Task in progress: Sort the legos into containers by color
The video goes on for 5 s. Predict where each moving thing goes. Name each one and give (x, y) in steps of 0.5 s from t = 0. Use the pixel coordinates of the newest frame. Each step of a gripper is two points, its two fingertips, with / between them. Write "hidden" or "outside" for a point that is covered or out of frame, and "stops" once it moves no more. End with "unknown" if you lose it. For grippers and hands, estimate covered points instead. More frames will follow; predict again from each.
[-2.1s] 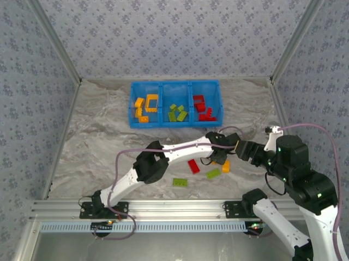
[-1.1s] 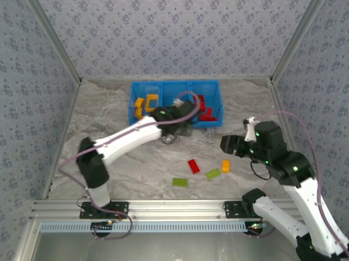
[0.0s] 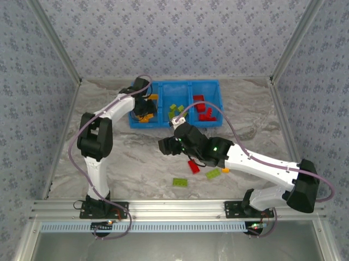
red rectangular brick: (194, 166) (194, 166) (194, 166) (194, 166) (194, 166) hidden hidden (210, 105) (211, 102) stops
robot's left gripper: (147, 114)/(153, 112) (143, 113)/(153, 109) (141, 119)/(154, 116) (139, 154)/(150, 155) (138, 156)/(149, 157) (160, 130)/(172, 130) (180, 115)/(193, 116) (188, 118)/(201, 120) (194, 128)/(207, 132) (215, 157)/(230, 162) (215, 163)/(228, 168)
robot's right gripper: (161, 142)/(175, 137) (169, 149)/(183, 142) (186, 162)/(200, 154) (188, 169)/(201, 164) (191, 167)/(197, 165) (205, 119)/(211, 119) (207, 97)/(212, 97) (204, 100)/(214, 100) (210, 81)/(221, 82) (229, 114)/(246, 115) (237, 128)/(253, 128)

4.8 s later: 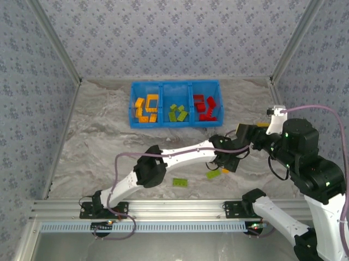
orange rounded brick: (226, 166) hidden hidden hidden hidden hidden (148, 115) stops
robot's left gripper: (216, 161)/(231, 166) (219, 166)/(228, 170) (212, 160)/(218, 162) (163, 118)/(169, 117) (146, 112)/(151, 111) (147, 114)/(153, 113) (141, 110)/(152, 107) (133, 135)/(146, 133) (131, 152)/(143, 149) (137, 144)/(147, 140) (144, 137)/(155, 134)
robot's right gripper: (239, 124)/(255, 125) (235, 129)/(251, 130) (229, 132)/(243, 132) (195, 139)/(207, 135) (174, 144)/(186, 140) (174, 145)/(187, 141) (175, 167)/(188, 158) (177, 188)/(186, 174) (179, 182)/(184, 176) (179, 136)/(185, 134) (172, 99)/(177, 99)

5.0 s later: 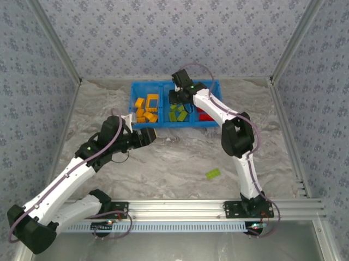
green rectangular brick: (213, 173) (213, 173) (213, 173) (213, 173) (213, 173) (213, 173) (213, 175) (214, 176) hidden hidden (182, 101)
robot's left gripper: (144, 137)/(155, 134) (149, 134)/(161, 131) (155, 135)/(167, 133) (191, 148)/(202, 156) (208, 164)/(217, 176) (208, 168)/(216, 179) (208, 172)/(214, 179) (208, 172)/(212, 177) (193, 137)/(199, 140) (178, 105)/(183, 105) (180, 101)/(186, 100)
robot's right gripper: (172, 99)/(177, 99) (169, 98)/(175, 99) (167, 93)/(176, 95) (206, 94)/(218, 96) (242, 146)/(255, 149) (253, 160)/(267, 165) (253, 160)/(267, 166) (252, 159)/(266, 164) (230, 143)/(242, 146) (190, 136)/(203, 134) (178, 133)/(192, 127)

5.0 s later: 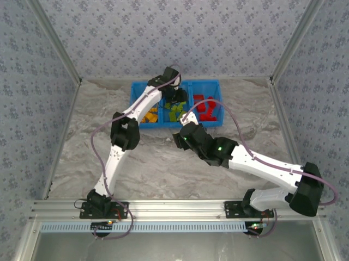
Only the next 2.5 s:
robot's left gripper: (180, 101)/(186, 100) (178, 104)/(186, 102) (148, 104)/(165, 98) (94, 140)/(114, 130) (83, 148)/(102, 141) (93, 128)/(112, 124)
robot's right gripper: (178, 133)/(192, 127) (180, 132)/(194, 126) (205, 126)/(224, 123) (233, 128)/(257, 133) (240, 130)/(260, 136) (237, 123)/(256, 126)

